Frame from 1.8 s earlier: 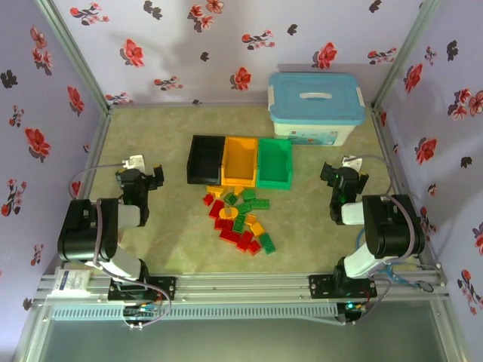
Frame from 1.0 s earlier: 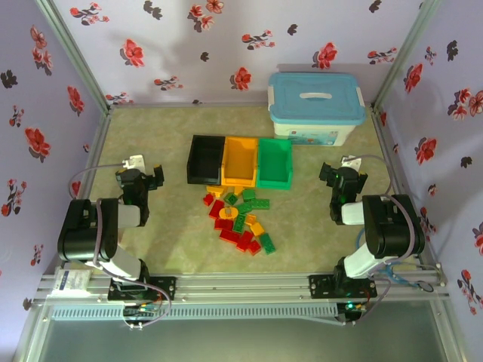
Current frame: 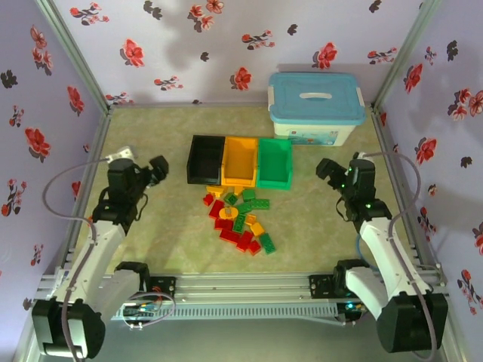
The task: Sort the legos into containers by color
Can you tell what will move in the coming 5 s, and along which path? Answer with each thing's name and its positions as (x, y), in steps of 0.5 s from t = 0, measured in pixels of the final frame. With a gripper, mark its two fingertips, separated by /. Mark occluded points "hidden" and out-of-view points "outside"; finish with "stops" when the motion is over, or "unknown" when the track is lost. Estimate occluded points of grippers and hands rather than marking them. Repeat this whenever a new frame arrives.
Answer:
small red square brick: (208, 199) (208, 199) (208, 199) hidden hidden hidden hidden hidden (199, 164) stops
robot's left gripper: (138, 169)/(160, 158) (177, 201)/(200, 197) (189, 213)/(208, 211) (197, 197)/(214, 196) (201, 198)/(215, 197) (199, 200)/(208, 199) (198, 198)/(204, 197) (198, 155)/(204, 155) (187, 156)/(203, 154) (176, 180)/(193, 178) (177, 201)/(194, 199)
robot's right gripper: (325, 163)/(347, 177) (314, 176)/(336, 188) (297, 186)/(316, 195) (295, 184)/(312, 191) (297, 189)/(314, 195) (291, 191)/(306, 197) (288, 188)/(303, 193) (275, 193)/(290, 195) (275, 195)/(292, 196) (265, 212)/(283, 209) (253, 227)/(269, 222)

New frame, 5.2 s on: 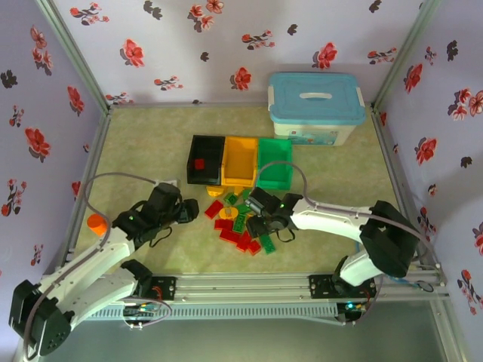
robot's left gripper: (177, 207)/(194, 205) (174, 212)/(192, 210) (174, 214)/(192, 212) (179, 218)/(197, 218) (194, 220)/(212, 224) (242, 224)/(259, 234) (262, 232)/(277, 249) (262, 234)/(275, 255) (262, 233)/(270, 247) (262, 166)/(274, 176) (268, 152)/(281, 162)
robot's right gripper: (254, 229)/(269, 223) (250, 229)/(263, 224) (249, 216)/(257, 213) (232, 155)/(251, 149) (239, 165)/(267, 157) (278, 193)/(307, 191) (310, 183)/(339, 189) (311, 190)/(340, 196) (311, 192)/(340, 198) (330, 191)/(359, 202) (330, 192)/(359, 204)

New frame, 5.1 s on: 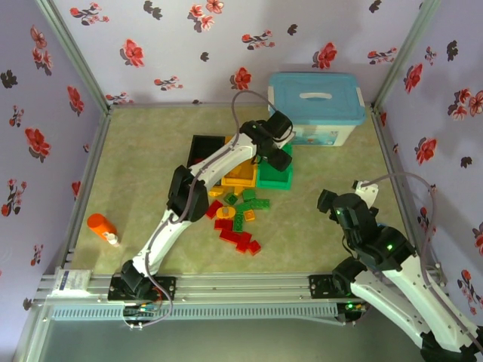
yellow square brick: (249, 216) (249, 216) (249, 216) hidden hidden hidden hidden hidden (241, 156) stops
robot's left gripper: (267, 153)/(283, 164) (249, 150)/(267, 162) (199, 199)/(216, 203) (185, 218)/(202, 219) (185, 219)/(202, 219) (184, 220)/(201, 220) (189, 224)/(206, 225) (192, 228)/(210, 231) (208, 231)/(226, 237) (252, 235)/(268, 247) (251, 241)/(263, 251)
robot's right gripper: (329, 193)/(358, 204) (308, 197)/(336, 204) (268, 210)/(291, 208) (251, 218)/(266, 214) (245, 216)/(259, 213) (251, 216)/(259, 214) (238, 156)/(247, 155) (230, 157)/(255, 150) (243, 161)/(270, 156) (266, 176)/(294, 174) (285, 180)/(313, 182)

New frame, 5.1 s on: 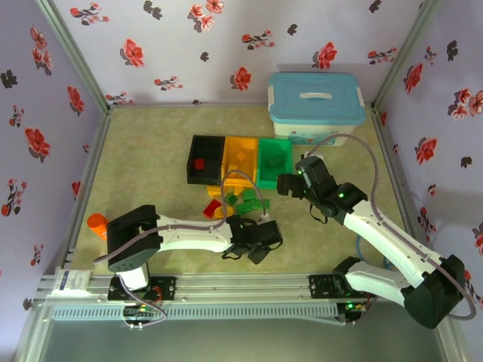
robot's left gripper: (252, 242)/(262, 251) (248, 221)/(256, 227) (200, 156)/(208, 156) (203, 148)/(214, 148) (188, 151)/(211, 152) (174, 208)/(196, 207) (173, 219)/(194, 217) (173, 219)/(194, 218) (175, 218)/(194, 218) stops
robot's right gripper: (285, 180)/(313, 182) (286, 181)/(314, 183) (284, 189)/(311, 192) (284, 188)/(310, 192) (262, 208)/(288, 203) (238, 246)/(259, 228) (232, 251)/(250, 232) (234, 246)/(244, 234) (203, 149)/(218, 139) (207, 152)/(220, 144) (201, 154)/(223, 142)

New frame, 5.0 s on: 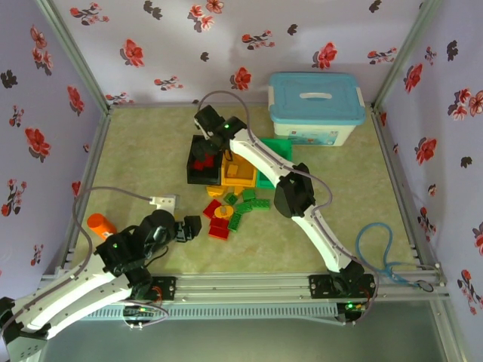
long red brick: (219, 233) hidden hidden hidden hidden hidden hidden hidden hidden (207, 170) (207, 170)
robot's left gripper: (178, 216)/(198, 217) (195, 219)/(215, 224) (208, 227)/(228, 234) (217, 227)/(230, 232) (216, 227)/(233, 232) (210, 231)/(227, 236) (190, 196)/(207, 195) (187, 143)/(211, 140) (187, 153)/(209, 151) (185, 162)/(204, 159) (182, 157)/(202, 153)
robot's right gripper: (201, 154)/(223, 142) (208, 131)/(235, 118) (236, 170)/(262, 160) (244, 173)/(270, 166) (250, 174)/(276, 169) (253, 178)/(280, 173) (252, 178)/(278, 173) (258, 180)/(284, 175) (264, 189)/(290, 185) stops

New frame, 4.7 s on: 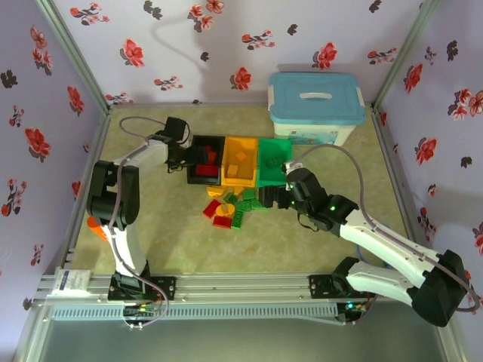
long red brick: (211, 208) (211, 208) (211, 208) (212, 208) (210, 207) (205, 197) (200, 167) (205, 162) stops
robot's left gripper: (185, 164)/(204, 160) (185, 153)/(207, 151) (191, 215)/(206, 214) (199, 210)/(214, 210) (202, 211)/(215, 211) (200, 204)/(208, 204) (195, 169)/(202, 169) (191, 157)/(210, 156) (185, 187)/(205, 188) (178, 210)/(198, 210) (171, 214)/(190, 211)
robot's right gripper: (264, 190)/(290, 186) (261, 192)/(287, 189) (258, 193)/(283, 190) (256, 193)/(281, 190) (257, 195)/(282, 192) (258, 196)/(283, 194) (251, 201)/(275, 198) (252, 201)/(277, 198) (230, 211)/(254, 201) (211, 234)/(235, 220) (208, 230)/(230, 215)

